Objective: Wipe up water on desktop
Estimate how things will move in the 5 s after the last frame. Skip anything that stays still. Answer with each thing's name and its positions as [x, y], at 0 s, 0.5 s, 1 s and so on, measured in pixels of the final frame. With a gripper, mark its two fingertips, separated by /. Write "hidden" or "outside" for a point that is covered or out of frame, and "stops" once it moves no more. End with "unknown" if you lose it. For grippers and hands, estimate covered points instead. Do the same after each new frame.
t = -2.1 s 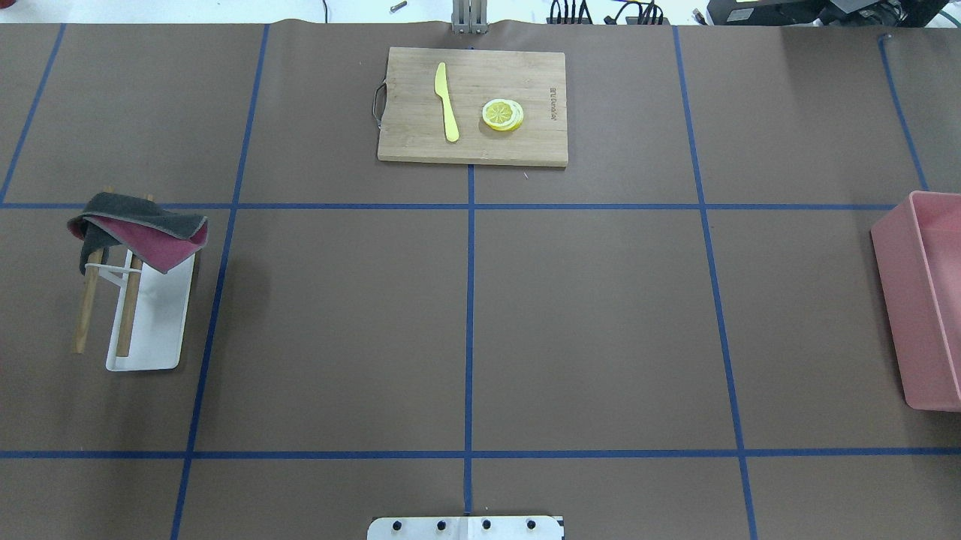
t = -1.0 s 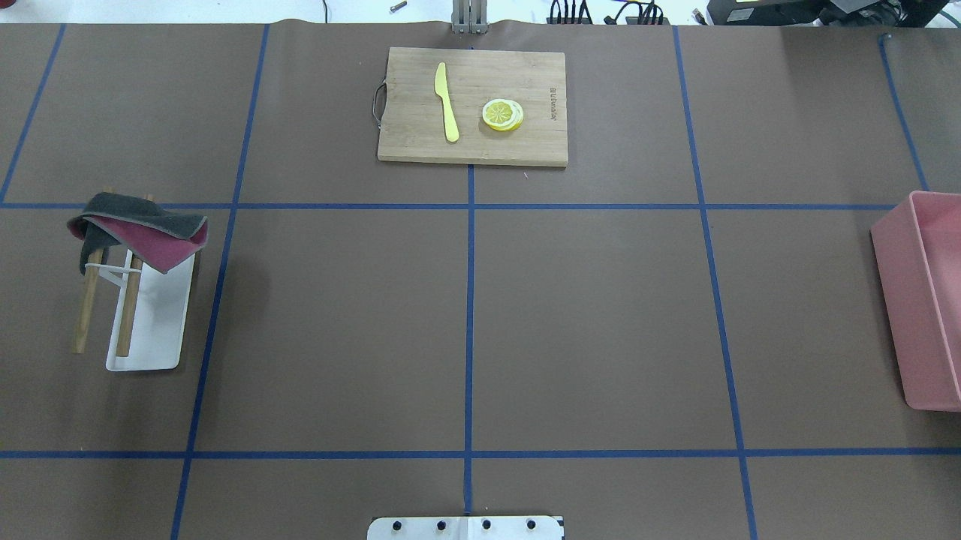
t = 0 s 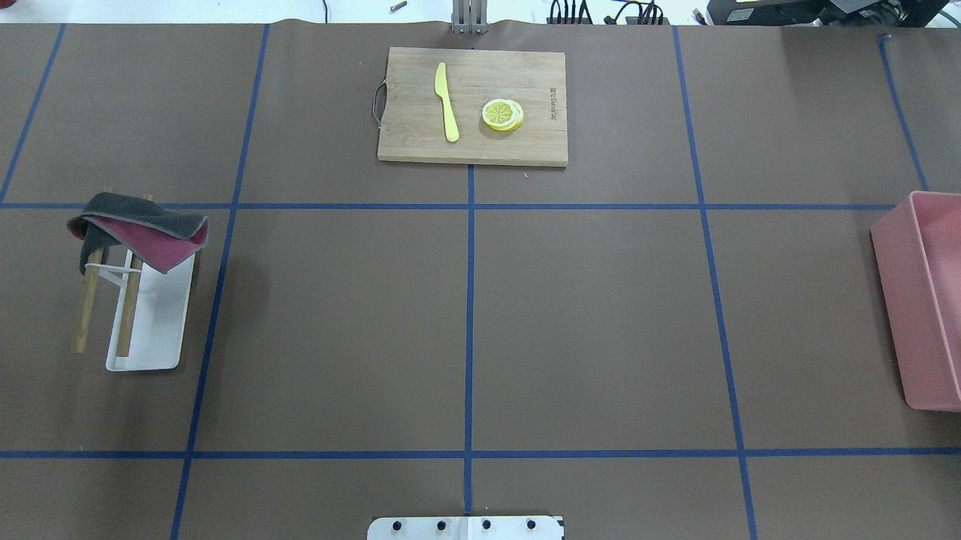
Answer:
grey and pink cloth: [138, 231] [138, 231] [138, 231] [138, 231] [138, 231] [138, 231] [138, 231] [138, 231] [138, 231] [133, 230] [102, 204]
robot's left gripper: outside outside outside outside outside outside/[55, 165] [51, 206]/[108, 190] [63, 216]/[118, 200] [80, 218]/[115, 208] [93, 214]/[98, 212] [50, 176]/[54, 175]

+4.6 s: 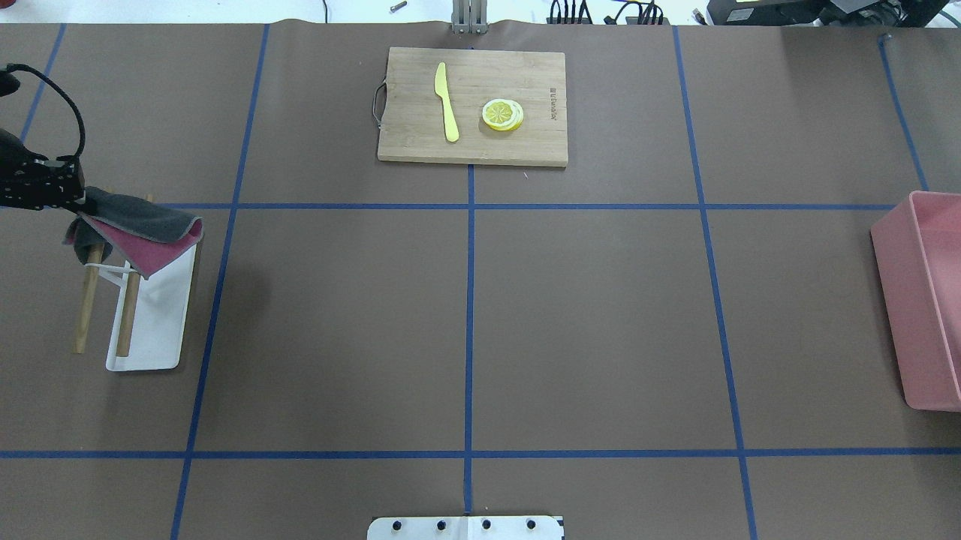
grey and pink cloth: [132, 229] [96, 199] [97, 146] [203, 133] [308, 159] [397, 201] [454, 223] [483, 252] [494, 279] [489, 270] [488, 267]
robot's left gripper: [89, 210]/[93, 209] [42, 168]/[46, 167] [55, 100]/[59, 97] [162, 87]/[165, 83] [287, 130]/[290, 126] [382, 176]/[385, 172] [447, 194]/[450, 190] [477, 240]/[480, 236] [489, 251]/[492, 248] [475, 234]/[479, 231] [478, 233]/[481, 229]
robot's right gripper: outside outside outside [848, 167]/[885, 149] [714, 185]/[743, 153] [586, 222]/[619, 185] [519, 264]/[554, 225] [509, 275]/[544, 234] [508, 280]/[543, 239] [506, 282]/[539, 243] [505, 281]/[525, 258]

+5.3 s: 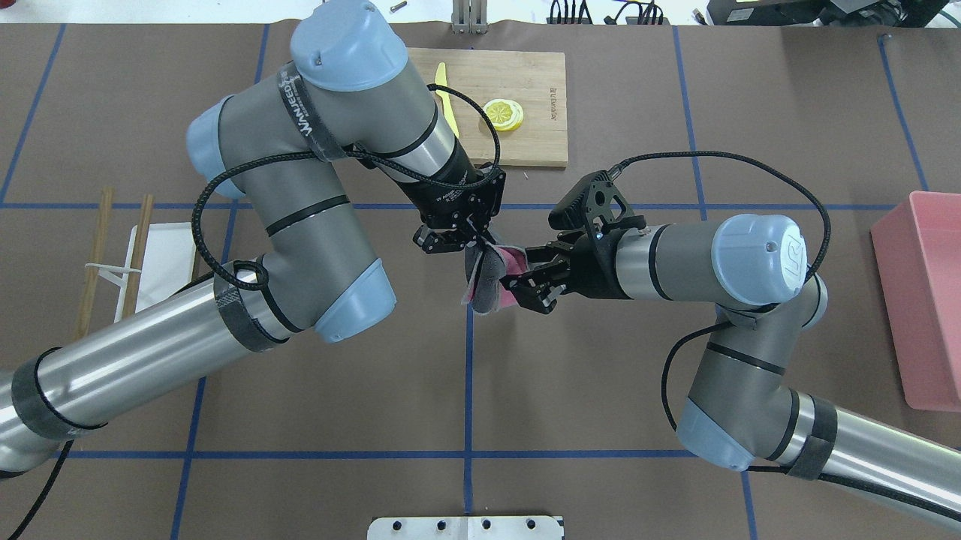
grey and pink cloth: [493, 278] [493, 285] [492, 287] [488, 290] [489, 291] [500, 286] [590, 260] [680, 233] [784, 210] [807, 228] [782, 255]
robot's left gripper: [484, 244]/[487, 241] [488, 253]/[492, 250] [488, 257]/[491, 253] [480, 259]/[484, 256] [484, 257]/[488, 253] [446, 248]/[479, 219] [350, 194]/[402, 151] [238, 159]/[301, 129] [180, 171]/[244, 143] [138, 171]/[203, 145] [118, 166]/[183, 140]
robot's right gripper: [504, 281]/[526, 257] [501, 283]/[528, 254] [501, 286]/[519, 266] [504, 286]/[511, 279] [505, 285]/[507, 284] [515, 283]/[516, 281] [596, 259]/[597, 258] [734, 208]/[735, 207] [848, 187]/[850, 186] [839, 224]/[840, 222] [778, 277]/[779, 275]

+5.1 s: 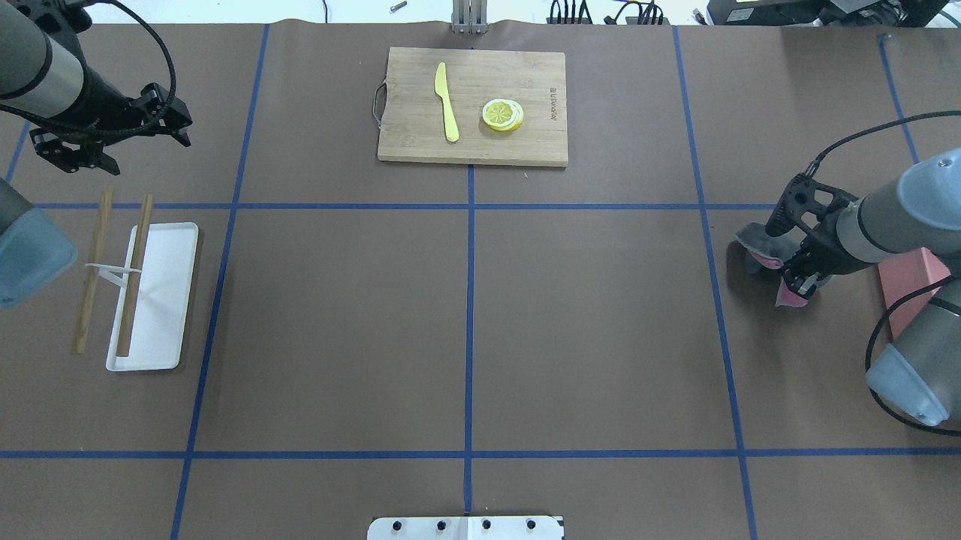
grey and pink cloth: [776, 262] [712, 325] [683, 346] [697, 327] [750, 277] [757, 257] [732, 273] [687, 311] [661, 344] [681, 346] [714, 318]
robot's left gripper: [115, 164]/[180, 139] [110, 158]/[176, 133] [110, 152]/[176, 127] [106, 146]/[173, 122] [106, 145]/[173, 121] [106, 147]/[173, 123] [91, 157]/[158, 133] outside/[59, 154] outside outside outside
robot's right gripper: [761, 290]/[761, 288] [693, 345]/[694, 344] [653, 383]/[654, 382] [688, 339]/[690, 338] [746, 289]/[748, 288] [756, 261]/[758, 260] [723, 282]/[724, 281] [679, 320]/[680, 319] [655, 362]/[657, 360] [696, 365]/[697, 364] [749, 311]/[750, 310]

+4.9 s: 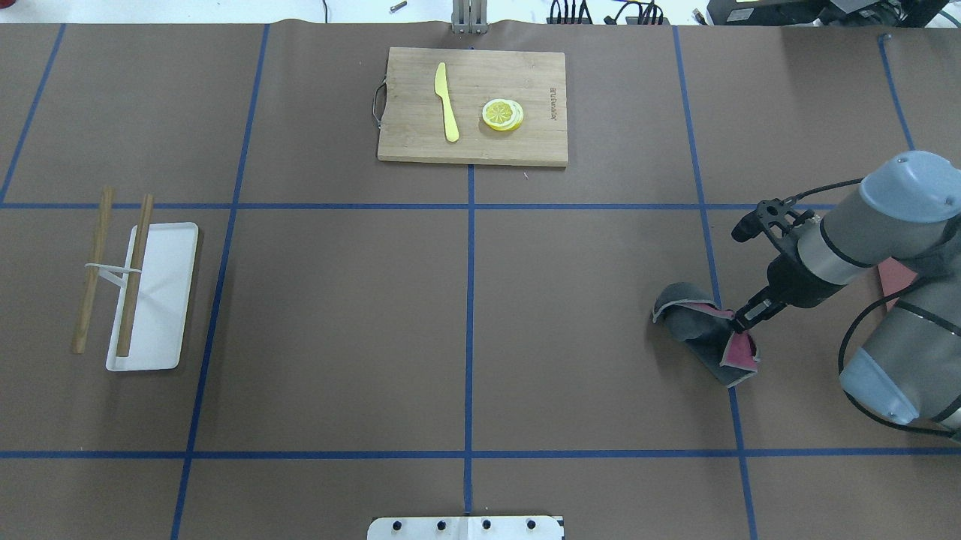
grey and pink cloth: [707, 332] [732, 286] [763, 232] [807, 164] [855, 159] [905, 187] [946, 213] [946, 228] [946, 244] [946, 253] [946, 253]
robot's right gripper: [733, 329]/[735, 328] [772, 274]/[774, 273] [788, 228]/[789, 228] [833, 149]/[834, 148] outside outside outside outside outside outside outside

